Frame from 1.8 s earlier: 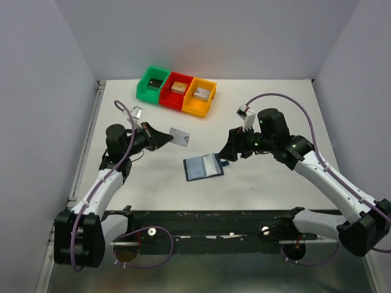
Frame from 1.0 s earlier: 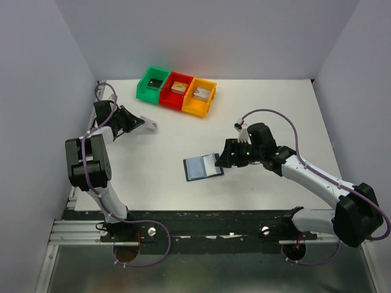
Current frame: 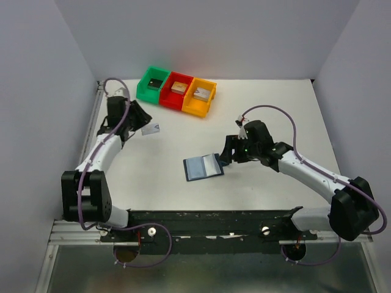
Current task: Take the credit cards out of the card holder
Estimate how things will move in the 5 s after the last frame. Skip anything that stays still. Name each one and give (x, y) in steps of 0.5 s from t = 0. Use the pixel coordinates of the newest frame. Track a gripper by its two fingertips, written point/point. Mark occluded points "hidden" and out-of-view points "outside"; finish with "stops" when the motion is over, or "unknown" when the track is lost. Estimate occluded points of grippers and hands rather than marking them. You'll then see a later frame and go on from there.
robot's left gripper: (143, 121)/(150, 117) (165, 158)/(180, 152) (165, 162)/(179, 154) (182, 164)/(193, 161) (189, 163)/(198, 161) (188, 166)/(197, 165) (189, 168)/(199, 166) (197, 168)/(206, 167) (202, 167)/(212, 167) stops
robot's right gripper: (220, 159)/(231, 157) (222, 163)/(234, 162) (222, 163)/(231, 162) (228, 168)/(228, 168) (228, 170)/(228, 170) (228, 170)/(228, 170) (227, 170)/(227, 170) (227, 170)/(227, 170) (227, 170)/(227, 170) (226, 171)/(228, 171) (225, 166)/(236, 165)

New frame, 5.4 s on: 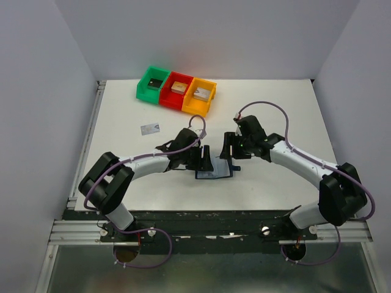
robot's left gripper: (203, 168)/(213, 169) (205, 167)/(216, 169) (212, 164)/(222, 166) (224, 164)/(234, 167) (210, 158)/(220, 161) (204, 163)/(204, 163) stops
robot's right gripper: (221, 157)/(233, 157) (217, 157)/(229, 157) (222, 159)/(235, 159) (233, 159)/(247, 160) (230, 157)/(239, 157) (213, 160)/(214, 161) (212, 168)/(215, 169) (212, 168)/(216, 170) (212, 167)/(215, 169) stops

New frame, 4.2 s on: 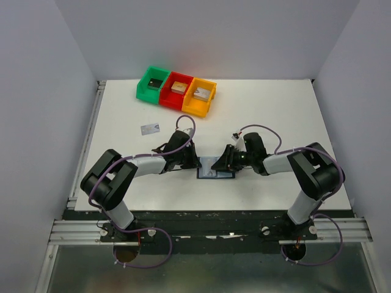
silver credit card: (209, 168) (209, 167) (208, 166) (209, 166) (210, 166) (211, 165) (212, 166) (214, 166) (217, 165) (221, 161) (225, 157)
robot's right gripper: (212, 168)/(215, 169) (211, 166)/(213, 168) (212, 165)/(215, 167) (211, 164)/(213, 167) (210, 164)/(212, 167) (209, 164)/(210, 167) (210, 165)/(212, 167) (212, 164)/(214, 166) (216, 163)/(217, 165) (219, 163)/(220, 164) (223, 164)/(223, 164)

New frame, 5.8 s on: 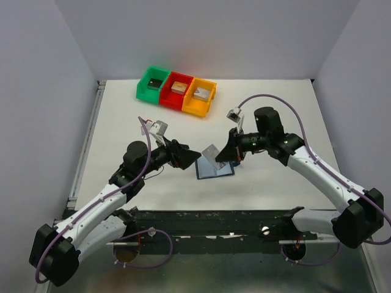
silver credit card: (214, 157) (212, 171) (212, 171) (198, 151) (159, 141) (153, 143) stops
robot's left gripper: (190, 148)/(201, 153) (200, 157)/(203, 166) (205, 167)/(205, 171) (190, 151)/(190, 151) (150, 148)/(150, 148) (148, 139)/(148, 139) (148, 138)/(148, 138) (146, 143)/(148, 140) (134, 142)/(140, 134) (144, 145)/(159, 135) (170, 158)/(182, 150)
robot's right gripper: (217, 159)/(217, 159) (213, 172)/(213, 172) (213, 173)/(213, 173) (221, 156)/(226, 151) (225, 156)/(233, 154) (222, 157)/(229, 156) (221, 158)/(228, 157) (221, 159)/(228, 157) (225, 157)/(235, 156) (229, 161)/(243, 162) (234, 164)/(245, 165)

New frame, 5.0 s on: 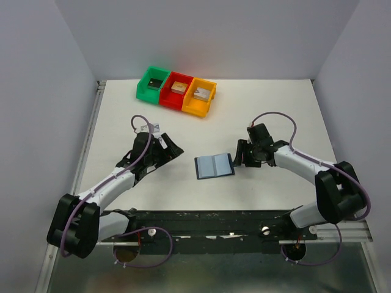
robot's left gripper: (169, 158)/(182, 150) (184, 160)/(197, 156) (193, 162)/(207, 160) (196, 163)/(210, 162) (198, 165)/(211, 164) (197, 161)/(210, 161) (197, 165)/(210, 164) (200, 165)/(213, 165) (207, 165)/(219, 167) (203, 165)/(216, 167) (197, 166)/(211, 168)
robot's right gripper: (234, 164)/(245, 165) (238, 165)/(238, 165) (238, 171)/(238, 171) (237, 171)/(237, 171) stops

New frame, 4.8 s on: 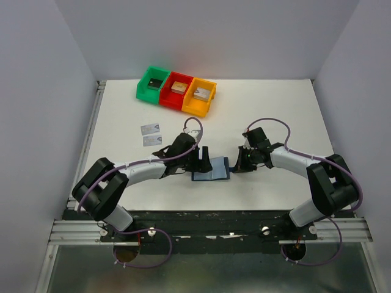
robot's left gripper: (198, 167)/(212, 168) (196, 167)/(211, 168) (195, 168)/(209, 169) (202, 167)/(216, 169) (206, 167)/(219, 170) (214, 166)/(226, 170) (218, 164)/(230, 168) (222, 164)/(233, 169) (210, 156)/(222, 160) (201, 163)/(202, 163) (200, 165)/(200, 165)
robot's right gripper: (234, 171)/(234, 171) (234, 171)/(234, 171) (234, 171)/(234, 171) (234, 171)/(234, 171) (233, 171)/(233, 171) (233, 171)/(233, 171) (232, 171)/(236, 172) (237, 169)/(246, 170) (235, 163)/(241, 164) (214, 167)/(216, 167) (212, 168)/(214, 169)

